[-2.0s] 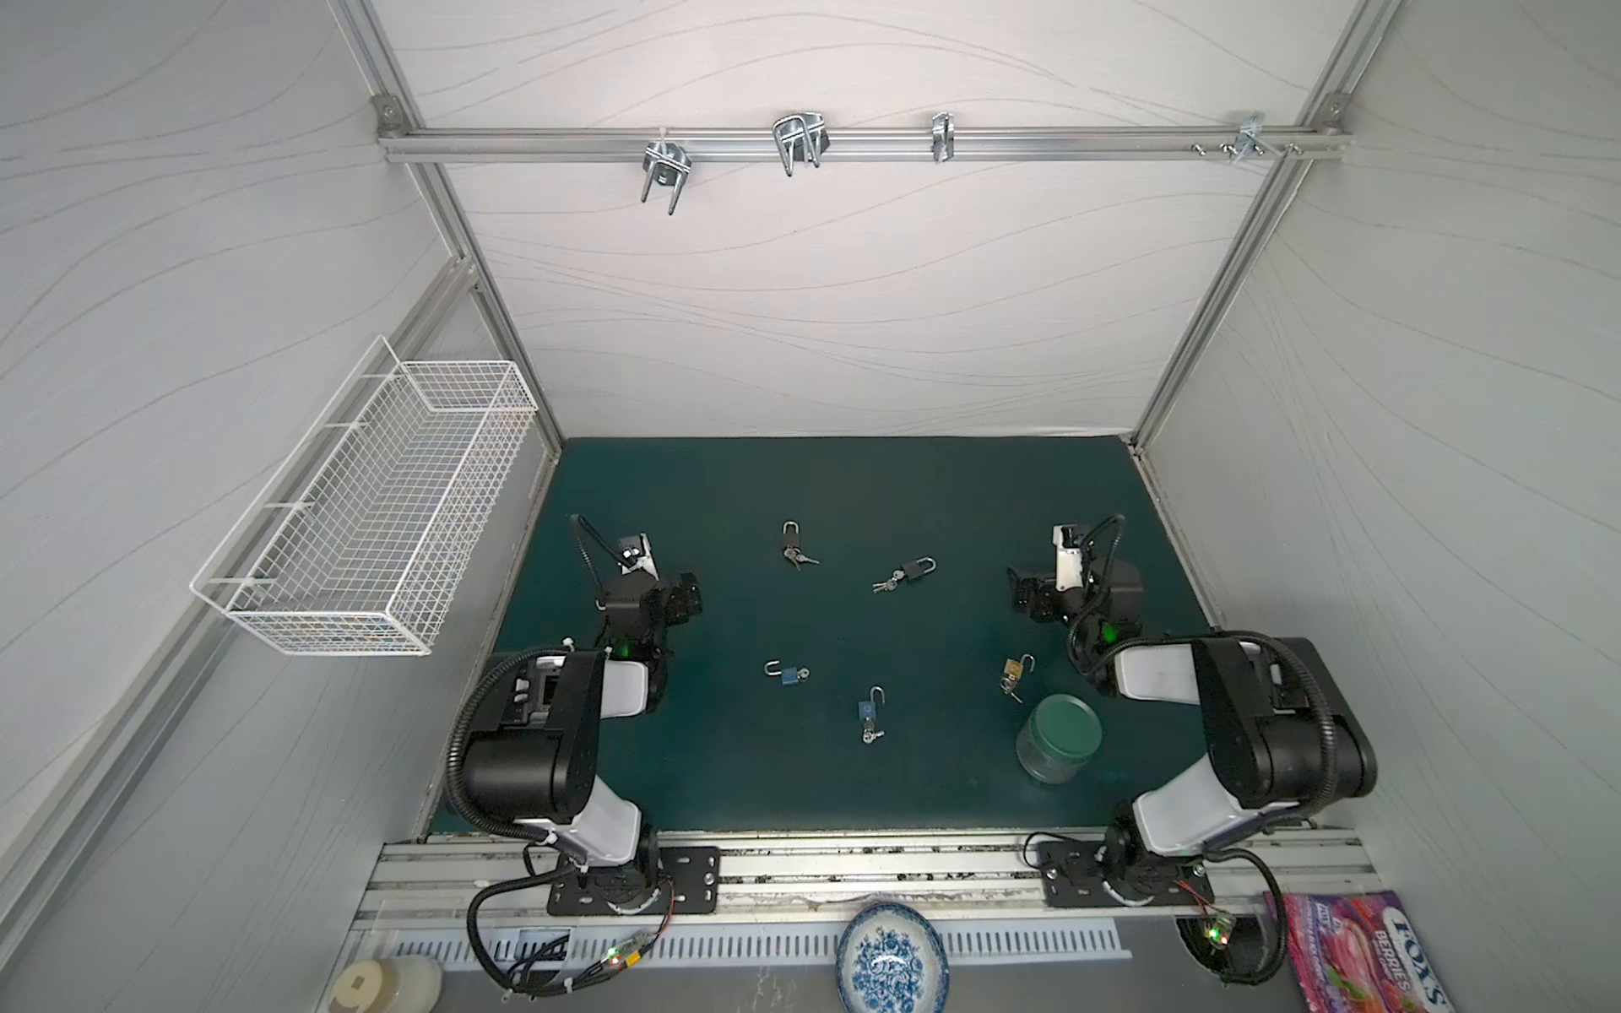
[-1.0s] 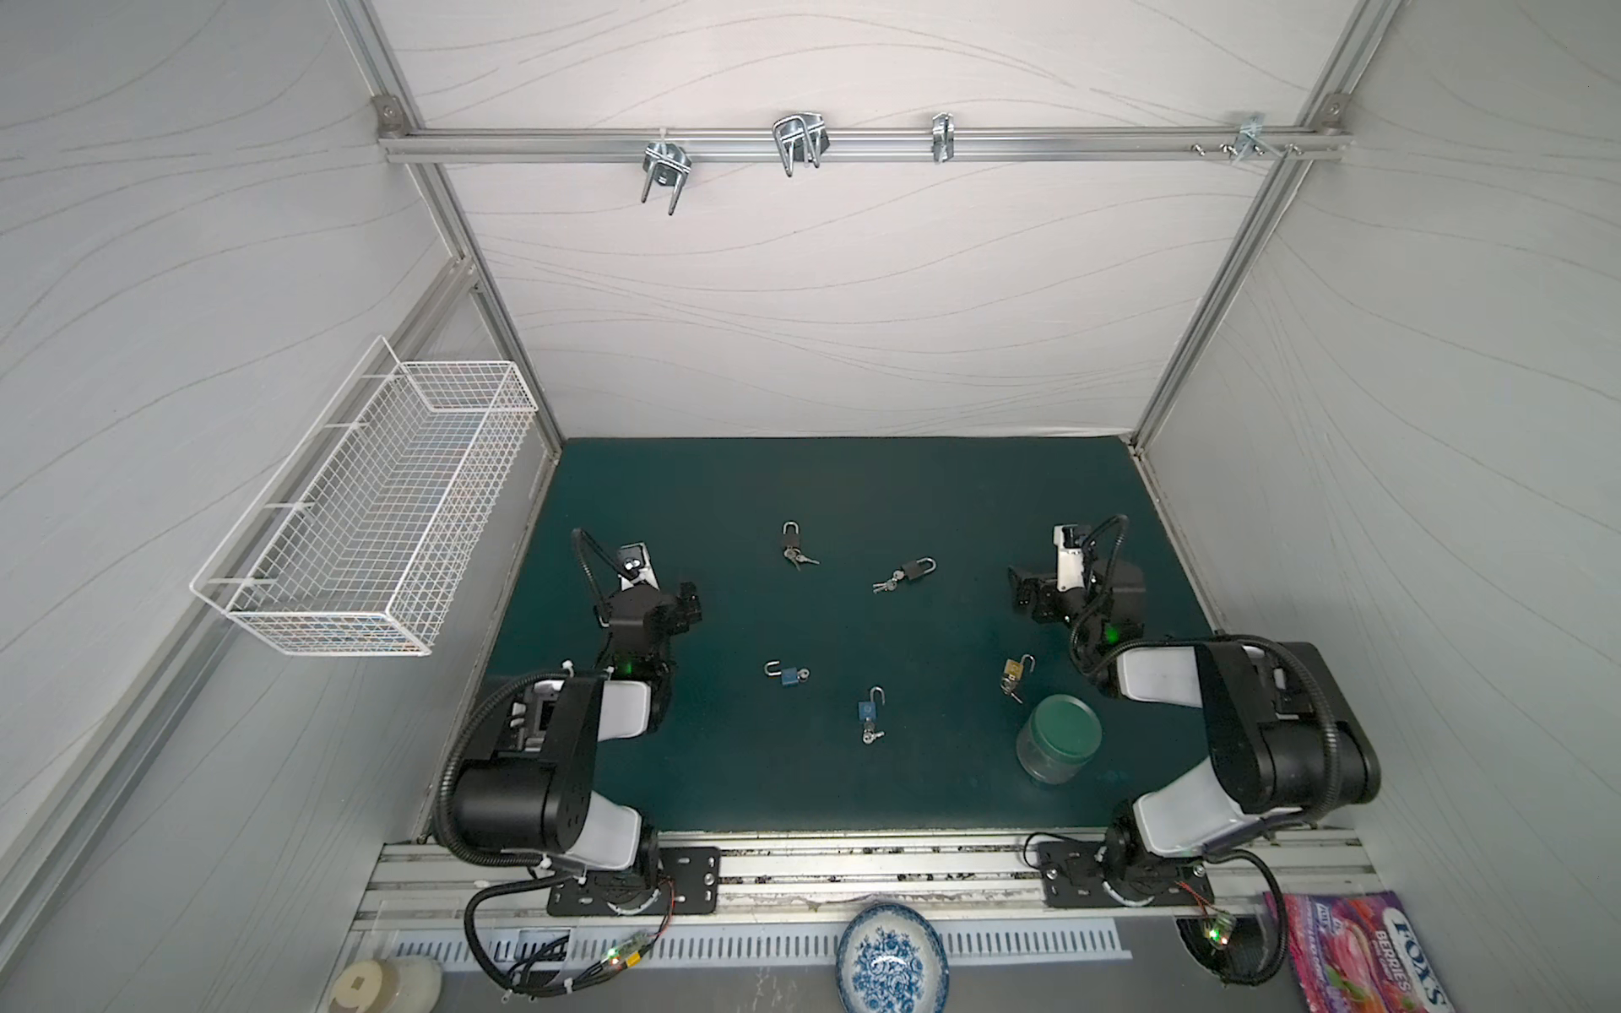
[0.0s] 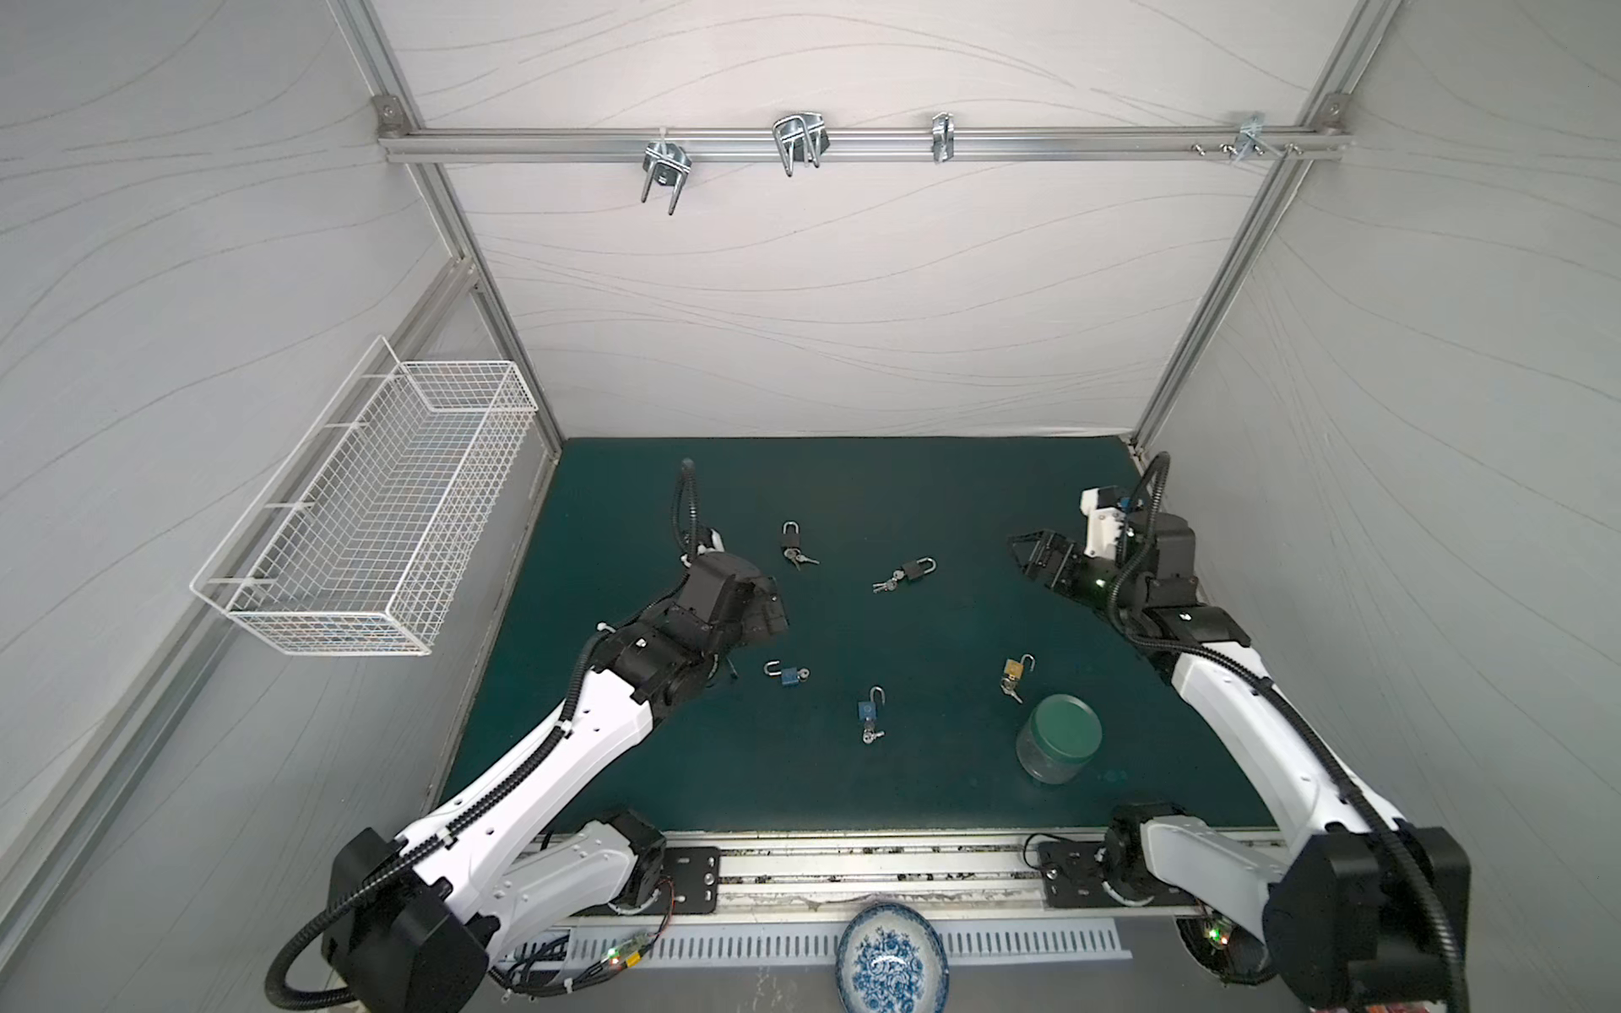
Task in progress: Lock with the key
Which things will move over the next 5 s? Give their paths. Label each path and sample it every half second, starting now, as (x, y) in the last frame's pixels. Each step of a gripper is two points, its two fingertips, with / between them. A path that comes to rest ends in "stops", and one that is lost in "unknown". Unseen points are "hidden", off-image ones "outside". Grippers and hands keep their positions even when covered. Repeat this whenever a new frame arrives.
silver keys on ring: (889, 582) (889, 582) (889, 582) (889, 582) (889, 582) (889, 582) (889, 582) (889, 582) (922, 610) (939, 574) (934, 590)
left gripper: (783, 631)/(778, 605) (805, 636)/(800, 608) (810, 623)/(803, 595) (788, 606)/(775, 578) (788, 609)/(775, 583) (788, 613)/(775, 587) (788, 613)/(775, 588) (785, 613)/(773, 588) (775, 593)/(762, 562) (792, 557)/(796, 528) (830, 554)/(809, 510)
right gripper: (1018, 565)/(1016, 537) (962, 586)/(961, 558) (907, 593)/(909, 567) (904, 578)/(898, 555) (912, 579)/(893, 556) (912, 573)/(889, 552) (912, 570)/(897, 560) (912, 570)/(899, 560) (927, 580)/(917, 572) (931, 555)/(927, 543) (916, 558)/(913, 543)

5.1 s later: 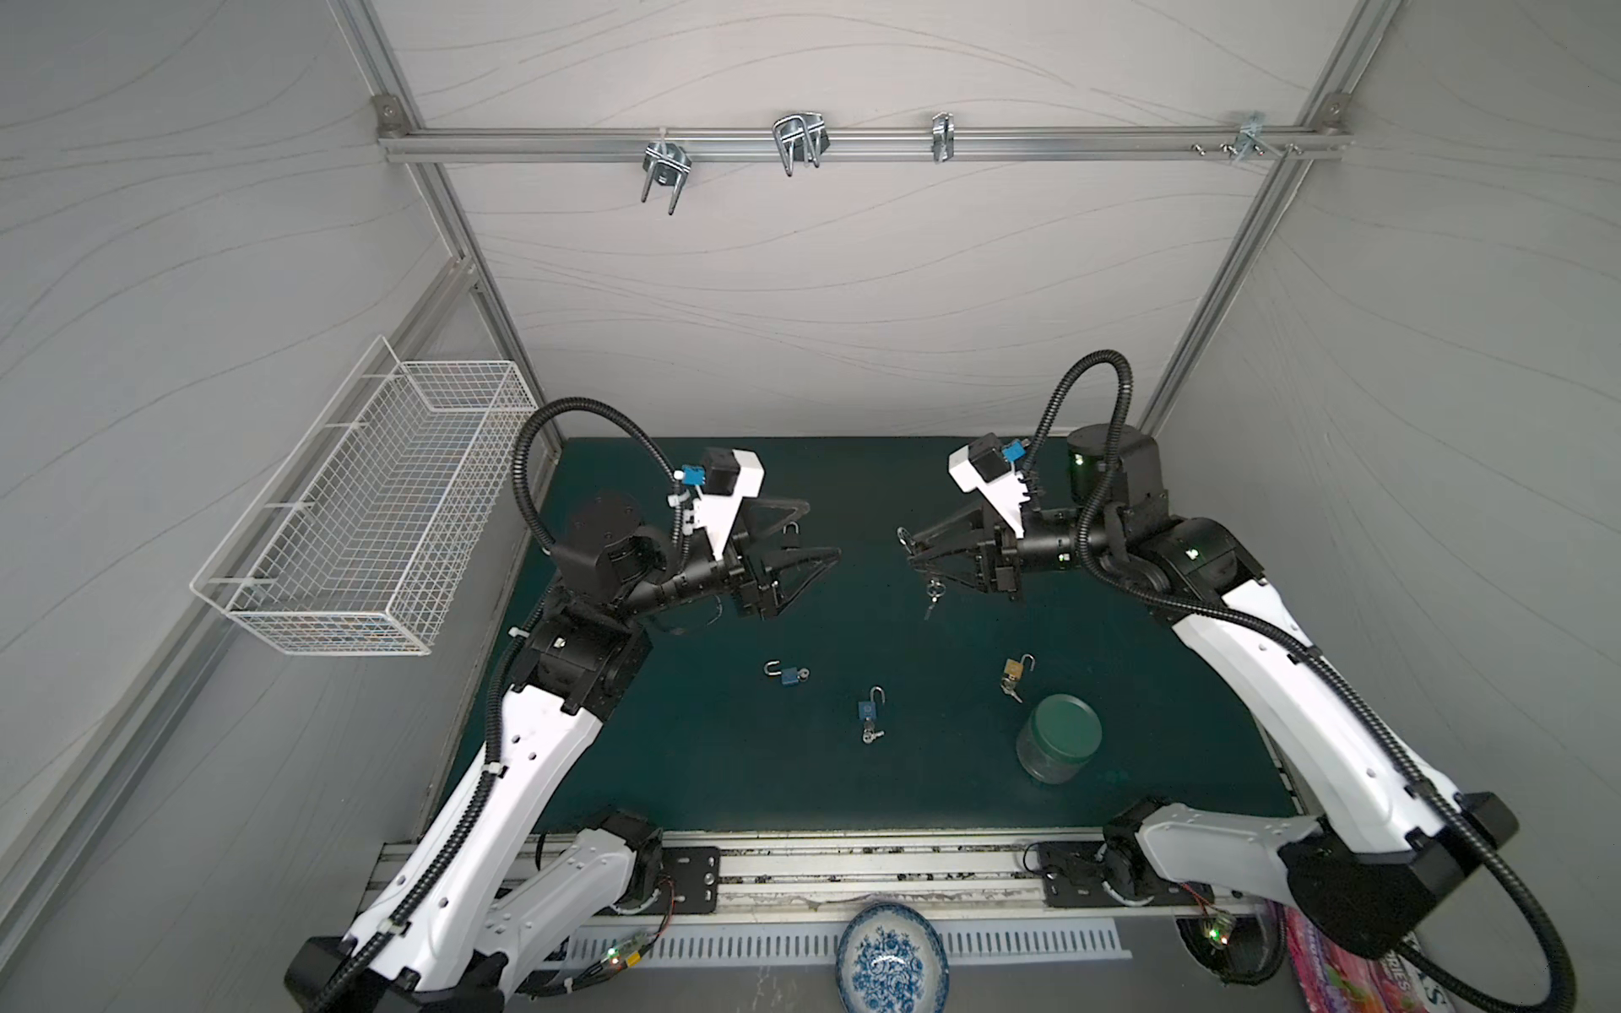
large black padlock: (914, 550) (907, 573) (901, 596) (901, 602) (904, 605) (890, 559) stops
silver keys on ring: (932, 595) (926, 612) (921, 630) (923, 635) (928, 634) (913, 576) (918, 559) (915, 553) hidden hidden hidden
left gripper: (838, 555)/(810, 506) (864, 586)/(846, 538) (889, 617)/(882, 569) (896, 607)/(893, 589) (895, 601)/(892, 591) (876, 556)/(875, 546) (862, 539)/(862, 530) (856, 537)/(856, 527) (856, 537)/(856, 527) (861, 547)/(856, 531) (867, 562)/(856, 536)
right gripper: (912, 560)/(909, 544) (906, 582)/(902, 566) (900, 603)/(896, 588) (901, 610)/(896, 593) (900, 612)/(893, 587) (907, 603)/(916, 542) (897, 579)/(906, 522) (878, 560)/(885, 528) (867, 549)/(873, 534) (875, 553)/(879, 539) (887, 561)/(889, 546)

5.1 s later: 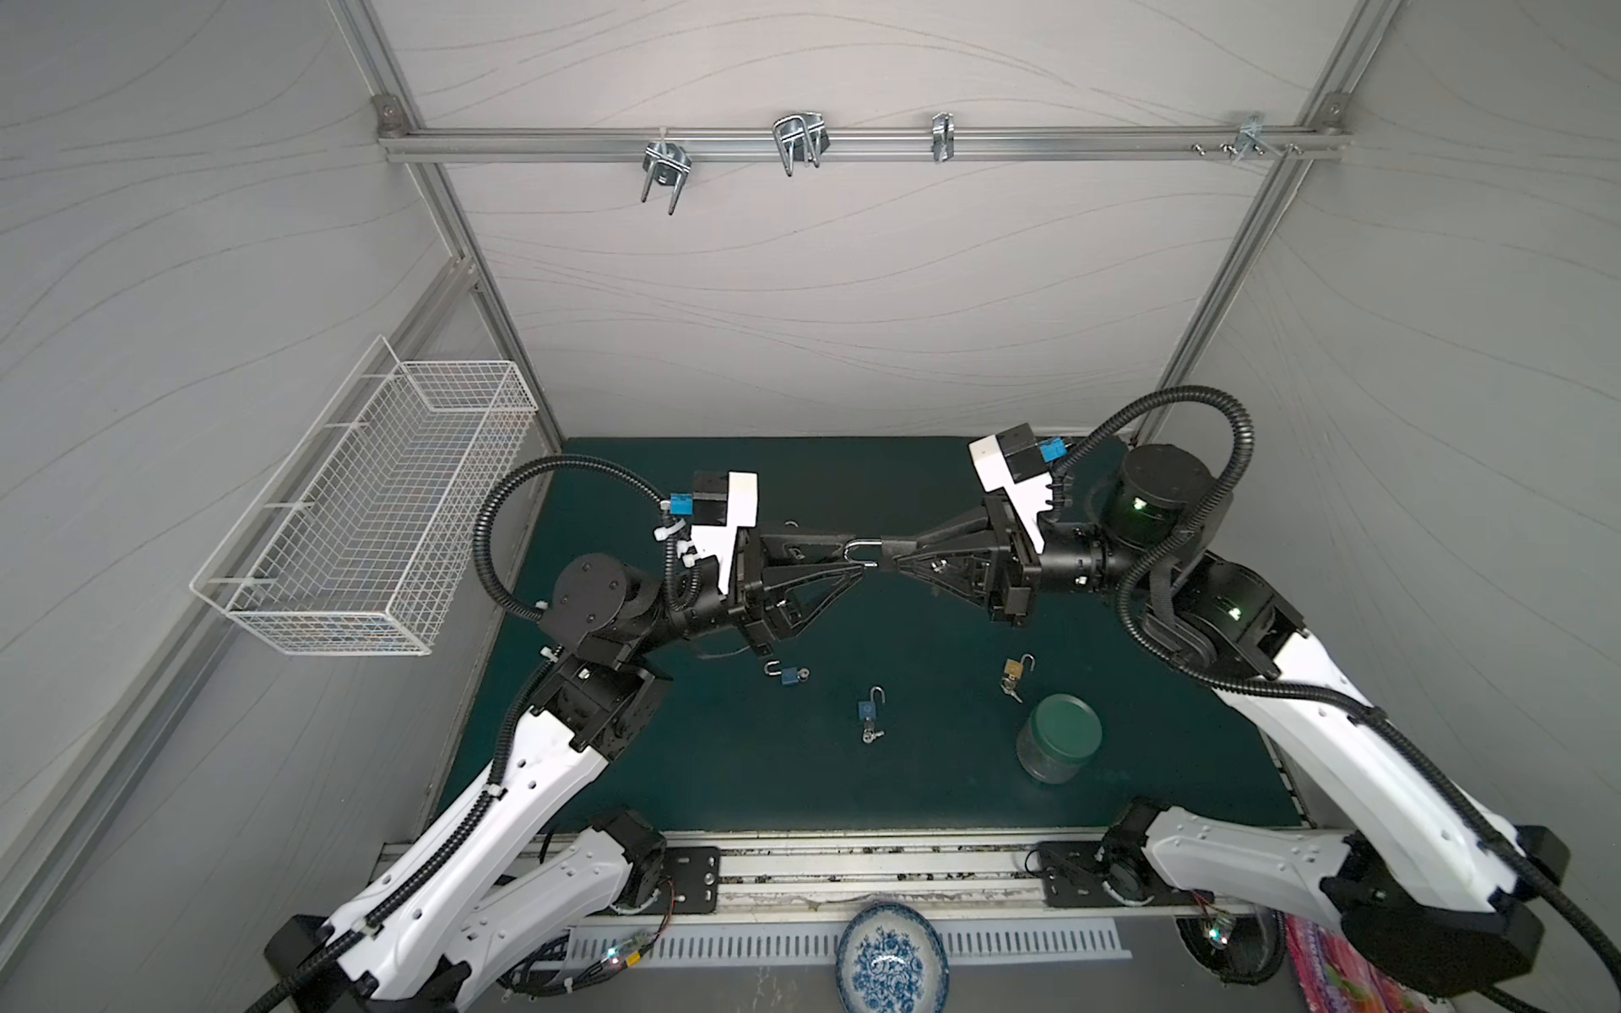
left gripper: (869, 565)/(856, 537) (865, 562)/(859, 548) (865, 564)/(860, 551) (865, 562)/(860, 550) (864, 557)/(859, 547) (867, 557)/(862, 547) (871, 557)/(866, 547) (871, 571)/(867, 561) (863, 585)/(861, 575) stops
right gripper: (889, 562)/(892, 547) (889, 566)/(892, 551) (891, 567)/(893, 552) (891, 564)/(893, 549) (889, 560)/(892, 544) (889, 560)/(892, 543) (889, 560)/(892, 542) (899, 579)/(899, 539) stops

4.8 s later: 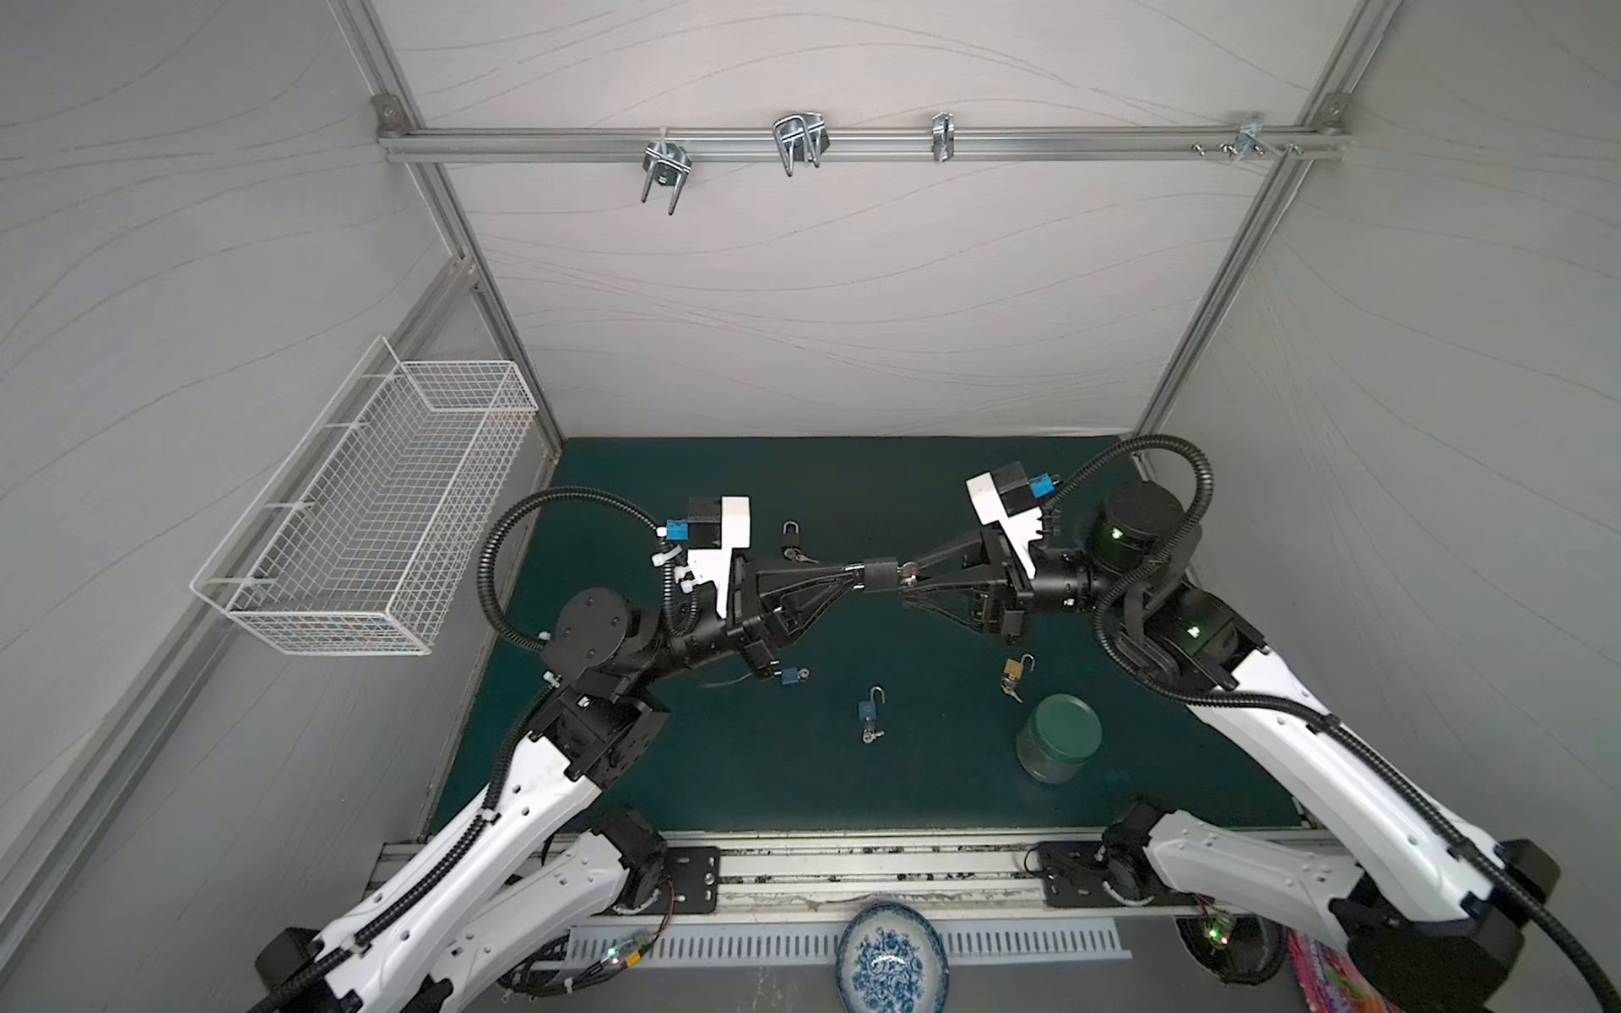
large black padlock: (874, 575) (871, 570) (874, 570) (870, 568) (866, 572) (861, 593) (846, 582) (816, 600) (807, 611) (808, 618) (810, 603)
silver keys on ring: (909, 577) (907, 575) (909, 572) (908, 568) (912, 570) (932, 565) (957, 590) (950, 636) (939, 644) (945, 633) (947, 633)
left gripper: (854, 580)/(851, 570) (851, 577)/(848, 567) (854, 575)/(851, 565) (851, 573)/(848, 563) (848, 577)/(846, 567) (843, 600)/(841, 588) (838, 588)/(836, 577) (816, 605)/(813, 595) (805, 616)/(803, 606) (805, 623)/(803, 613) (800, 605)/(798, 595)
right gripper: (902, 590)/(904, 567) (899, 588)/(902, 572) (887, 593)/(899, 572) (897, 587)/(904, 572) (909, 585)/(914, 572) (917, 577)/(924, 570) (952, 603)/(957, 593) (950, 646)/(947, 633) (937, 652)/(932, 642) (945, 641)/(940, 631) (957, 615)/(950, 595)

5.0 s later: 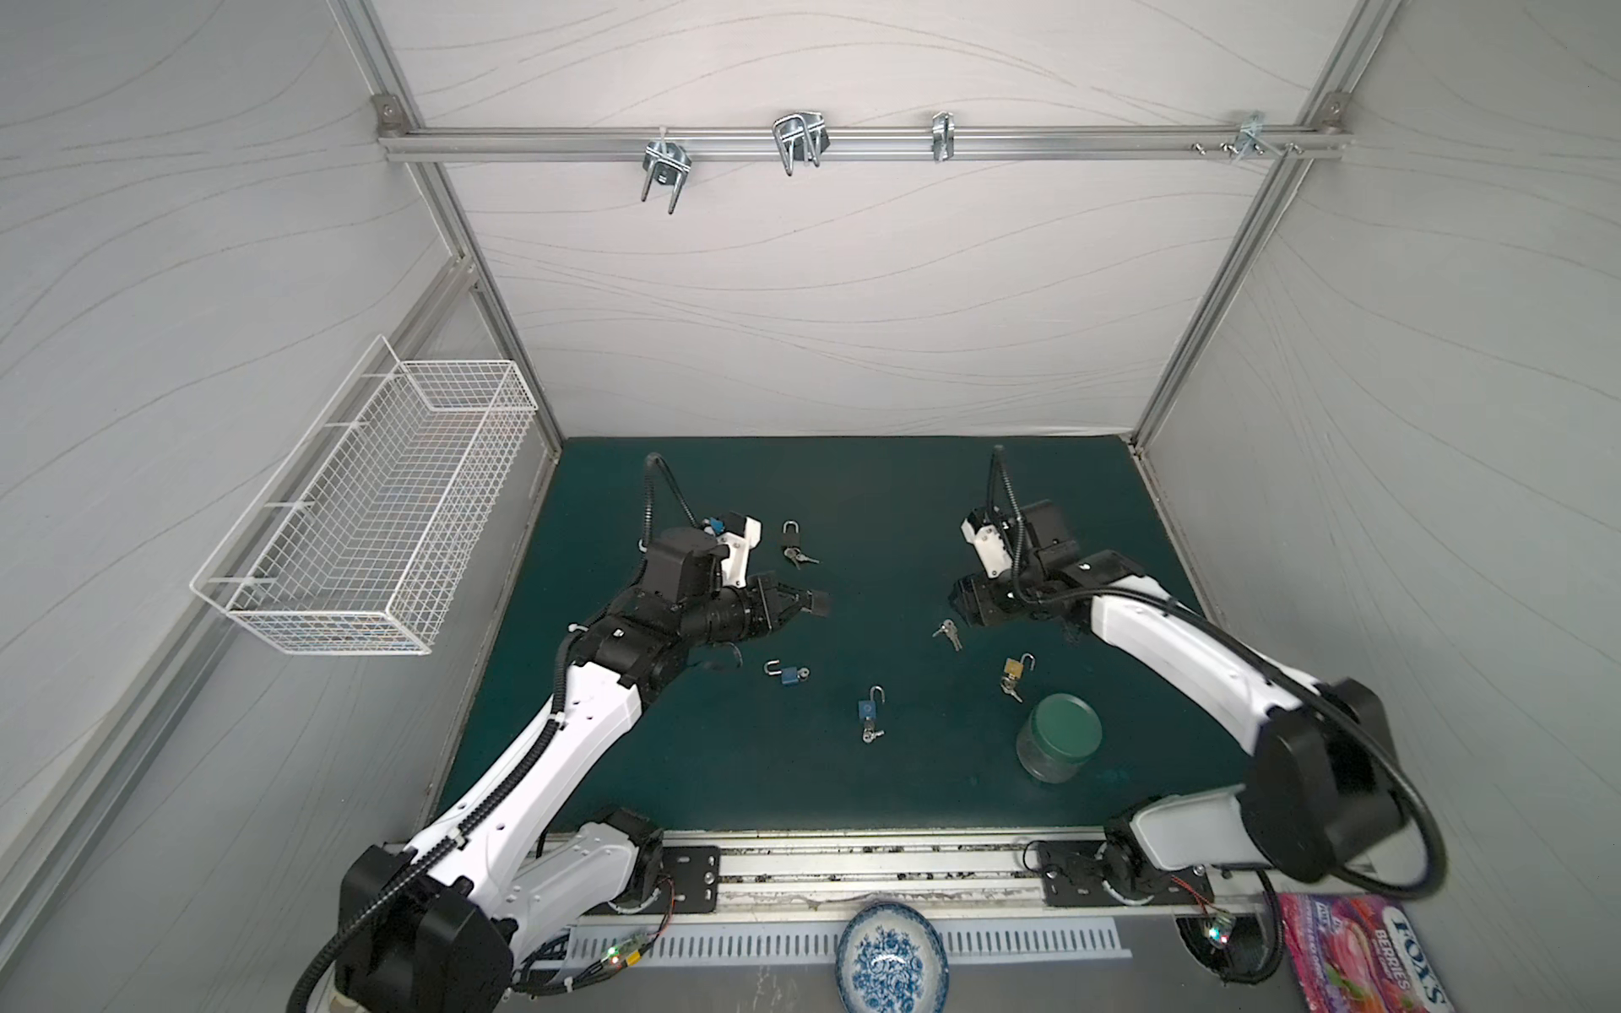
large black padlock: (810, 603) (838, 590) (855, 597) (862, 600) (863, 600) (864, 602) (880, 606) (937, 595) (937, 580) stops
left gripper: (800, 605)/(798, 595) (823, 595)/(821, 582) (845, 601)/(842, 588) (854, 603)/(852, 590) (856, 603)/(853, 590) (856, 608)/(854, 588) (854, 620)/(852, 589) (841, 619)/(833, 594) (828, 627)/(821, 603) (836, 628)/(826, 605) (842, 630)/(832, 607)
right gripper: (957, 615)/(950, 595) (965, 646)/(927, 598) (902, 648)/(896, 599) (875, 637)/(879, 600) (872, 622)/(874, 600) (871, 614)/(871, 601) (885, 616)/(884, 604) (942, 607)/(934, 597) (942, 591)/(932, 581) stops

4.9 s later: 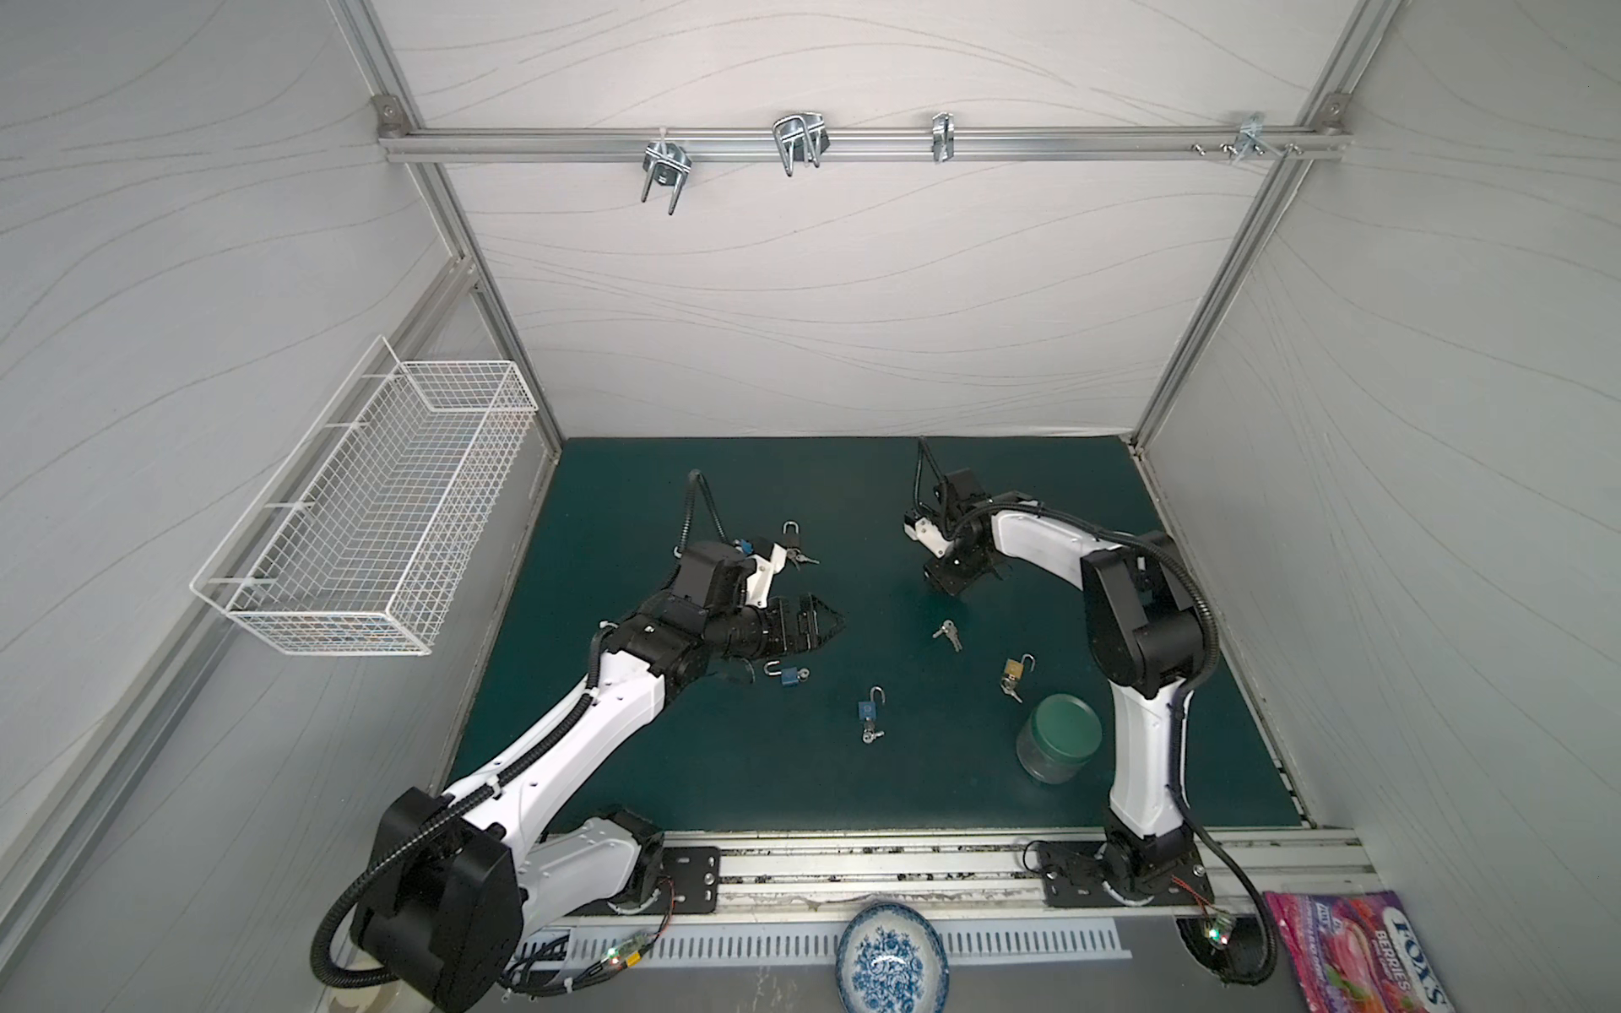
left gripper: (841, 628)/(831, 605) (847, 645)/(840, 620) (843, 670)/(838, 645) (767, 639)/(757, 614) (732, 610)/(714, 590) stops
right gripper: (947, 588)/(927, 572) (957, 580)/(937, 559) (925, 648)/(905, 617) (864, 649)/(849, 614) (797, 589)/(782, 559) (788, 569)/(769, 542) (792, 561)/(775, 539) (795, 560)/(778, 539) (793, 557)/(778, 540) (795, 555)/(784, 541) (811, 570)/(801, 558)

